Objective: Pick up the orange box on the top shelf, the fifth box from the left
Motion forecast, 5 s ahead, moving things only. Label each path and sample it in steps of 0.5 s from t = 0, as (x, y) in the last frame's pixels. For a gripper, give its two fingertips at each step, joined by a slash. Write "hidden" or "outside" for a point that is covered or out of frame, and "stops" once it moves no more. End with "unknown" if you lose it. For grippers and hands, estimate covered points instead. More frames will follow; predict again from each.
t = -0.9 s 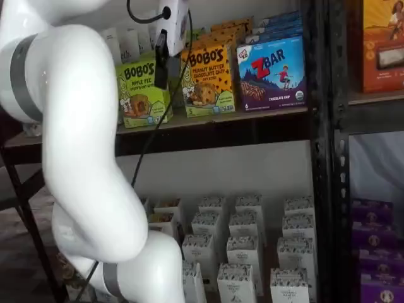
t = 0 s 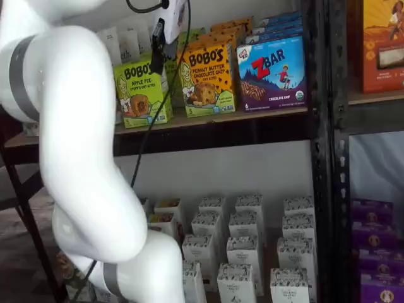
gripper: (159, 70)/(171, 56) (160, 56)/(173, 40) (173, 53)/(185, 29) (186, 62)/(196, 36) (192, 63)/(200, 39) (194, 66)/(202, 45) (194, 70)/(202, 53) (192, 74)/(200, 59) (191, 77)/(199, 61) (192, 77)/(200, 62) (195, 77)/(202, 62)

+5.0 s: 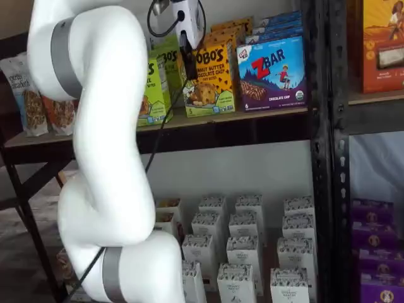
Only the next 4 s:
orange Bobo's peanut butter chocolate chip box: (208, 80) (208, 80) (208, 80) (208, 80) (208, 80) (207, 80) (204, 80) (197, 78) (189, 77)
gripper: (195, 77)/(202, 62) (196, 77)/(202, 65) (196, 76)/(201, 66) (196, 76)/(201, 65) (196, 75)/(201, 65) (197, 74)/(200, 67) (194, 73)/(198, 67) (189, 67)/(194, 61) (180, 63)/(185, 58)

